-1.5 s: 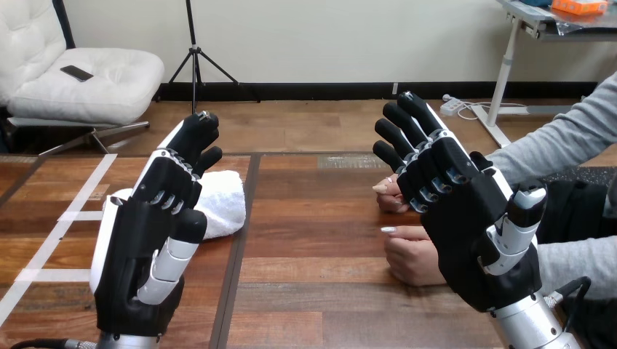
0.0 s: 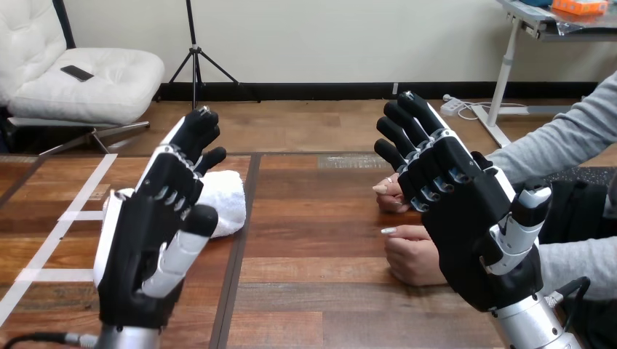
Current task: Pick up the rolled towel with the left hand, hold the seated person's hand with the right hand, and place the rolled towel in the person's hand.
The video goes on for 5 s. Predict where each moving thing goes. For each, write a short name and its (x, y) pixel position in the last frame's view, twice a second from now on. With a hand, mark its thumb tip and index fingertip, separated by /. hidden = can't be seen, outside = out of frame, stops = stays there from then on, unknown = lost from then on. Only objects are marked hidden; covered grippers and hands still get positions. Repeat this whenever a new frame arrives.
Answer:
left robot hand: (205, 210)/(205, 110) (224, 183)/(213, 82) (243, 155)/(220, 54) (260, 134)/(226, 35) (267, 140)/(228, 49) (273, 161)/(235, 81) (269, 173)/(231, 100) (262, 181)/(222, 114) (256, 190)/(216, 127) (256, 199)/(216, 133) (251, 208)/(212, 142)
right robot hand: (540, 193)/(405, 95) (534, 190)/(401, 94) (527, 187)/(398, 93) (523, 184)/(394, 92) (523, 182)/(390, 91) (522, 184)/(389, 91) (522, 184)/(389, 90) (524, 185)/(389, 90) (525, 185)/(389, 89) (527, 184)/(389, 85) (532, 183)/(390, 79)

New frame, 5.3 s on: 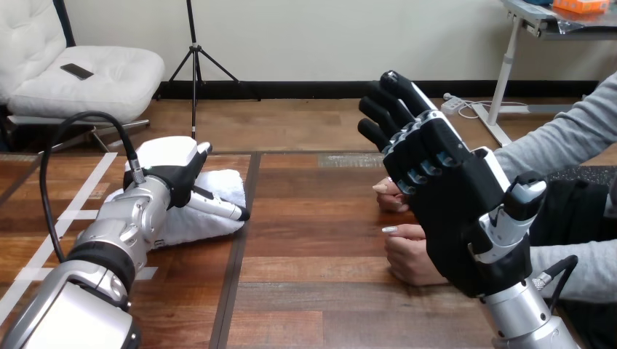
left robot hand: (247, 215)/(209, 148) (241, 227)/(206, 157) (232, 241)/(207, 166) (232, 243)/(209, 168) (232, 244)/(210, 170) (229, 243)/(211, 171) (221, 241)/(210, 173) (212, 240)/(208, 174) (210, 239)/(207, 174) (212, 236)/(208, 176) (217, 234)/(212, 179)
right robot hand: (535, 179)/(387, 74) (530, 184)/(381, 76) (538, 183)/(382, 74) (551, 185)/(387, 70) (563, 187)/(391, 66) (573, 189)/(394, 64) (576, 191)/(394, 66) (578, 192)/(396, 70) (583, 195)/(397, 70) (591, 198)/(398, 66) (591, 198)/(398, 66)

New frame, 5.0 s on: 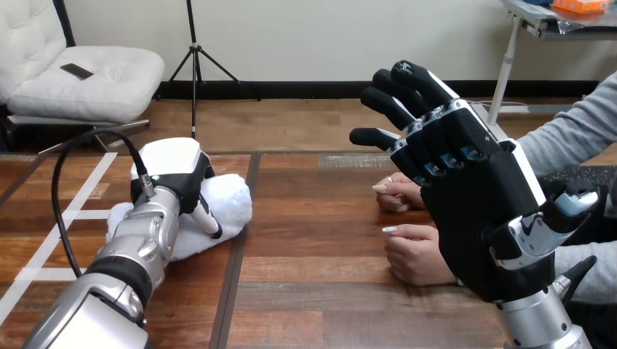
rolled white towel: (181, 220) (182, 222) (183, 224) (186, 226) (189, 226) (202, 220) (217, 213) (231, 205) (236, 217) (237, 232) (238, 241)
left robot hand: (217, 234)/(212, 179) (218, 236)/(214, 181) (220, 237)/(215, 183) (222, 237)/(216, 183) (226, 235)/(218, 182) (237, 223)/(223, 171) (251, 210)/(230, 159) (264, 196)/(237, 146) (268, 208)/(238, 157) (270, 224)/(237, 171) (271, 231)/(233, 177)
right robot hand: (591, 198)/(398, 66) (590, 195)/(399, 64) (589, 193)/(400, 63) (589, 192)/(401, 63) (587, 191)/(400, 65) (565, 190)/(396, 78) (537, 189)/(390, 94) (509, 187)/(385, 111) (481, 197)/(377, 136) (454, 204)/(373, 161) (433, 194)/(381, 169)

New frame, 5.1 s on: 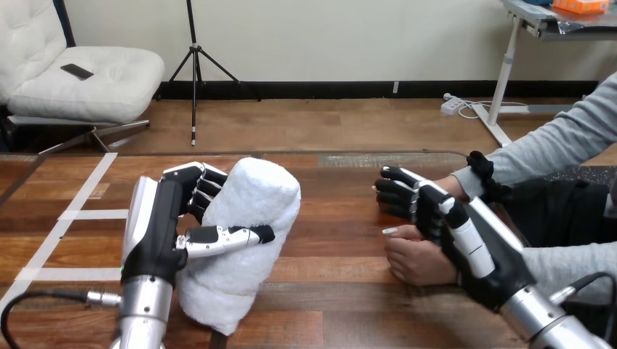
rolled white towel: (238, 244) (245, 234) (247, 212) (245, 178) (246, 173) (246, 168) (246, 164) (241, 160) stops
left robot hand: (271, 233)/(231, 178) (276, 226)/(231, 170) (277, 208)/(223, 148) (274, 180)/(207, 113) (274, 177)/(207, 108) (274, 173)/(207, 102) (273, 170)/(205, 96) (269, 165)/(198, 95) stops
right robot hand: (428, 192)/(384, 172) (427, 193)/(396, 150) (428, 186)/(406, 130) (433, 171)/(413, 112) (434, 185)/(415, 136) (434, 199)/(417, 160) (434, 214)/(421, 179) (438, 220)/(429, 183) (434, 234)/(434, 190) (442, 257)/(443, 200) (457, 279)/(453, 209)

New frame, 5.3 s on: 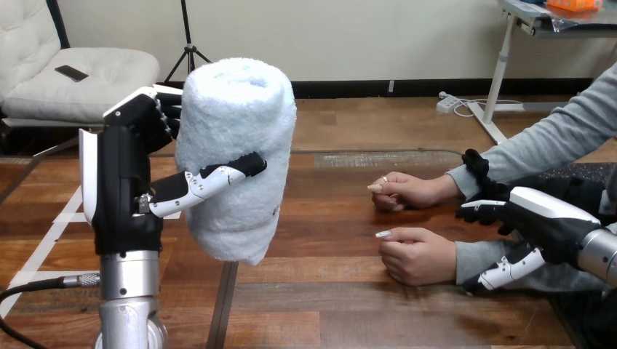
rolled white towel: (235, 159) (231, 159) (226, 158) (224, 159) (224, 160) (225, 161) (226, 162) (227, 162) (226, 162) (224, 161) (218, 159)
left robot hand: (263, 162)/(191, 94) (259, 162)/(185, 94) (254, 161)/(179, 94) (252, 162)/(176, 95) (252, 163)/(177, 96) (253, 164)/(178, 96) (254, 165)/(178, 96) (254, 165)/(178, 96) (253, 165)/(177, 97) (251, 164)/(175, 97) (245, 163)/(167, 97)
right robot hand: (466, 287)/(457, 212) (472, 294)/(458, 218) (478, 300)/(460, 224) (480, 303)/(460, 229) (476, 300)/(458, 232) (471, 297)/(456, 234) (463, 293)/(451, 234) (455, 288)/(446, 234) (451, 285)/(445, 234) stops
human hand on the left: (376, 234)/(385, 254) (377, 235)/(385, 254) (377, 235)/(386, 254) (377, 235)/(386, 255) (376, 236)/(385, 255) (374, 236)/(383, 255) (370, 238)/(381, 256) (365, 241)/(378, 258) (361, 245)/(376, 260) (359, 246)/(374, 261) (357, 249)/(373, 263)

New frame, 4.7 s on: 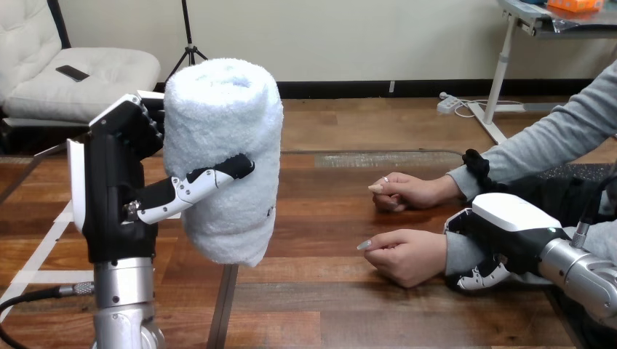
rolled white towel: (224, 161) (214, 158) (212, 161) (214, 162) (217, 163) (223, 161) (236, 158) (250, 157) (259, 160) (268, 163) (273, 165)
left robot hand: (251, 164)/(174, 97) (242, 162)/(163, 97) (241, 165)/(161, 99) (242, 166)/(163, 101) (245, 165)/(167, 101) (249, 162)/(174, 100) (260, 157)/(190, 96) (272, 152)/(208, 94) (280, 151)/(221, 98) (287, 151)/(233, 102) (292, 150)/(240, 104)
right robot hand: (448, 282)/(446, 234) (447, 283)/(447, 234) (447, 283)/(447, 234) (446, 282)/(447, 233) (443, 278)/(447, 230) (438, 272)/(447, 225) (435, 269)/(445, 223) (433, 269)/(443, 223) stops
human hand on the left: (358, 247)/(374, 261) (356, 251)/(372, 264) (354, 249)/(370, 263) (354, 241)/(368, 258) (354, 232)/(364, 252) (353, 222)/(359, 243) (350, 219)/(344, 241) (349, 217)/(331, 242) (350, 209)/(330, 241) (351, 201)/(329, 240) (352, 197)/(328, 239)

